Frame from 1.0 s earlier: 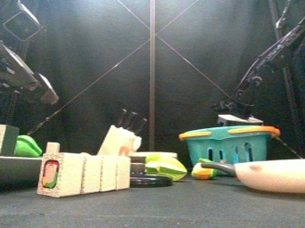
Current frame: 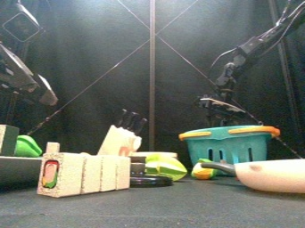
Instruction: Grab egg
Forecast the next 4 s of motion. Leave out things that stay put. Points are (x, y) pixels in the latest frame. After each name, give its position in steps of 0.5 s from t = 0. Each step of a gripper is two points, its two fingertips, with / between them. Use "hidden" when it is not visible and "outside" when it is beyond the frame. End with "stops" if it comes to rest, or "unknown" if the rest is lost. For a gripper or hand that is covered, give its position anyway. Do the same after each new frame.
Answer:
left gripper: (36, 89)/(55, 102) (36, 89)/(54, 103) (35, 89)/(54, 103) (35, 90)/(54, 104) (34, 92)/(53, 105) (33, 93)/(53, 107) (32, 95)/(51, 108) stops
right gripper: (211, 146)/(234, 149) (214, 157)/(236, 159) (214, 163)/(236, 165) (213, 166)/(235, 168) (213, 166)/(236, 168) (215, 165)/(237, 167) (217, 165)/(238, 166) (218, 166)/(239, 167) (219, 167)/(240, 169)

